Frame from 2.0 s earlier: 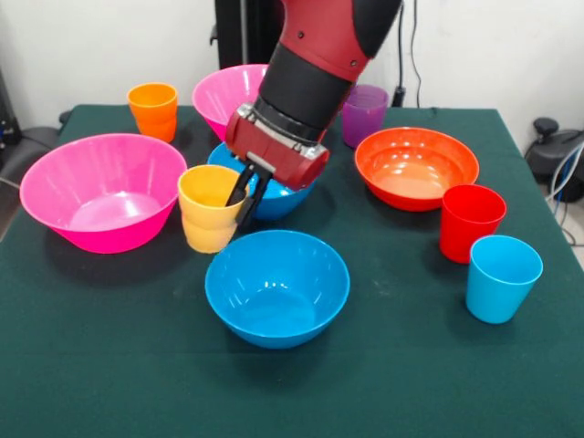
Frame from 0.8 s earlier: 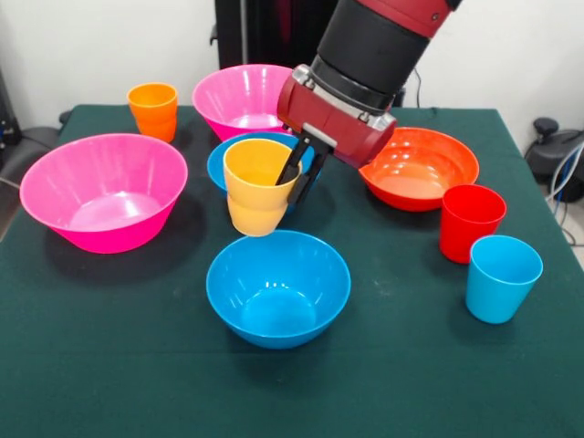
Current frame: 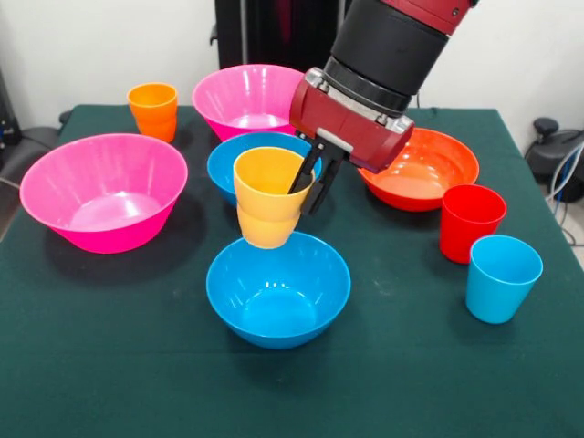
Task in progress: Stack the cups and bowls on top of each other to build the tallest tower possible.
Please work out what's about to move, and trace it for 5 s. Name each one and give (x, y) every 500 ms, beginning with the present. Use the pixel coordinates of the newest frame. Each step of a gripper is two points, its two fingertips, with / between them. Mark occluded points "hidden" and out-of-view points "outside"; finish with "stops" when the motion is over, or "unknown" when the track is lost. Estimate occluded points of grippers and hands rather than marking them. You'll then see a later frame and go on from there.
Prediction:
yellow cup: (272, 195) (286, 206) (282, 227) (278, 257) (278, 277) (278, 288) (277, 291) (283, 294) (288, 297) stops
gripper: (303, 209)/(303, 209) (316, 220)/(316, 220) (313, 236)/(313, 236) (310, 269)/(310, 269) (308, 290)/(308, 290) (307, 302)/(307, 302) (309, 306)/(309, 306) (330, 312)/(297, 295) (335, 299)/(302, 282) (370, 272)/(334, 254) (417, 222)/(378, 203)

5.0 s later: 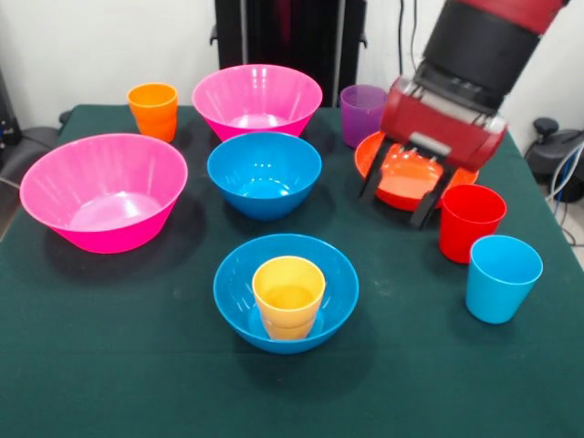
gripper: (417, 222)/(378, 203) (487, 199)/(447, 180) (483, 193)/(446, 173) (450, 193)/(418, 173) (452, 193)/(420, 172) (463, 186)/(430, 165) (457, 188)/(426, 167) (429, 177)/(400, 154) (403, 159)/(374, 136) (381, 166)/(354, 142) (352, 183)/(327, 159)

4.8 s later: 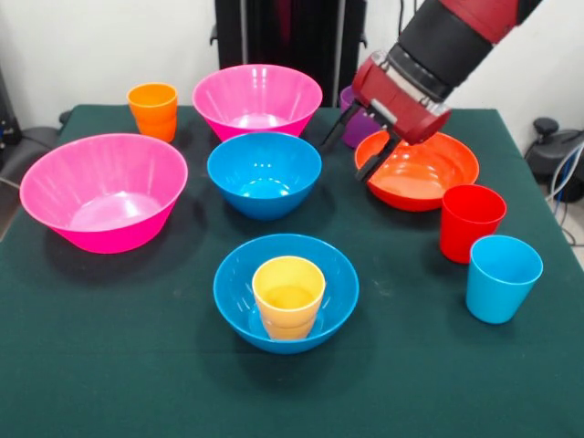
blue bowl: (265, 174) (265, 174) (265, 174) (265, 174) (265, 174) (261, 177) (259, 178) (283, 157) (301, 140) (305, 153) (319, 164)
gripper: (364, 174)/(339, 150) (340, 188)/(315, 165) (304, 195)/(281, 171) (278, 202)/(257, 179) (280, 218)/(260, 197) (293, 219)/(282, 208) (292, 211)/(292, 211) (315, 184)/(315, 184) (343, 171)/(343, 171) (355, 179)/(355, 179) (385, 185)/(385, 185)

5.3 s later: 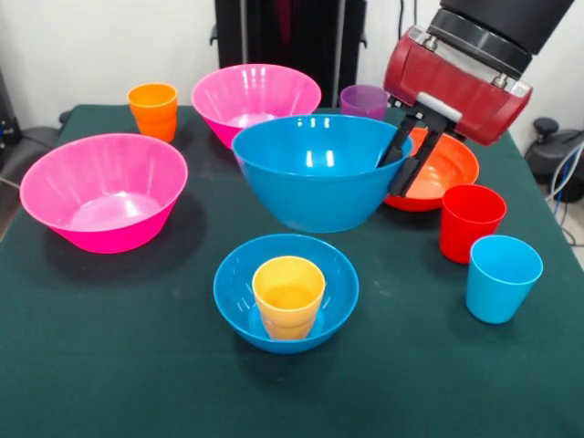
blue bowl: (321, 171) (302, 176) (296, 189) (297, 209) (292, 217) (282, 219) (283, 231) (293, 246) (293, 238) (287, 219) (283, 214)
gripper: (391, 191)/(391, 191) (372, 201)/(372, 201) (364, 225)/(364, 225) (366, 251)/(366, 251) (358, 261)/(358, 261) (345, 259)/(345, 259) (350, 273)/(350, 273) (372, 282)/(372, 282) (369, 273)/(369, 273) (357, 257)/(357, 257) (353, 254)/(353, 254)

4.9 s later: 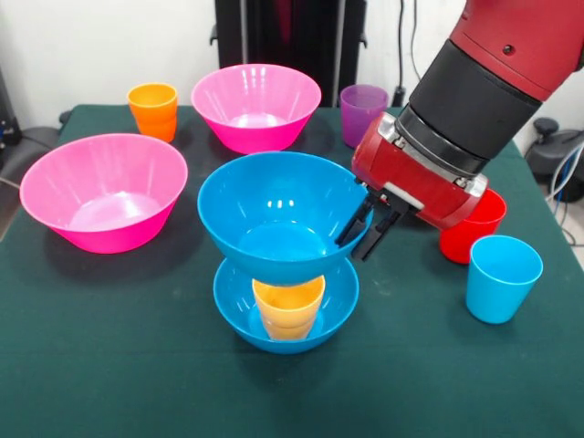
blue bowl: (285, 216) (278, 206) (278, 205) (287, 224) (293, 233) (295, 235) (298, 239) (299, 242) (298, 237) (298, 230) (296, 225)
gripper: (355, 255)/(355, 255) (344, 247)/(344, 247) (340, 243)/(340, 243) (355, 256)/(355, 256) (363, 264)/(363, 264) (368, 266)/(368, 266) (369, 271)/(369, 271) (370, 273)/(370, 273) (367, 267)/(367, 267) (371, 260)/(371, 260) (363, 257)/(363, 257)

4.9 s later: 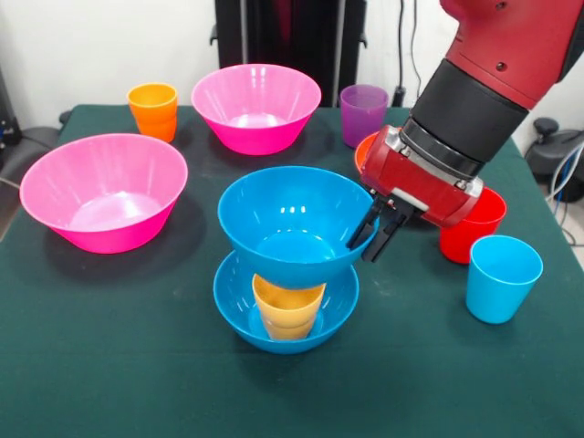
blue bowl: (298, 225) (287, 222) (281, 235) (288, 248) (295, 250) (294, 246) (286, 248) stops
gripper: (366, 257)/(366, 257) (352, 254)/(352, 254) (344, 262)/(344, 262) (357, 276)/(357, 276) (367, 278)/(367, 278) (366, 274)/(366, 274) (351, 270)/(351, 269) (372, 280)/(335, 258) (373, 279)/(335, 257) (390, 256)/(349, 232) (452, 207)/(405, 183)

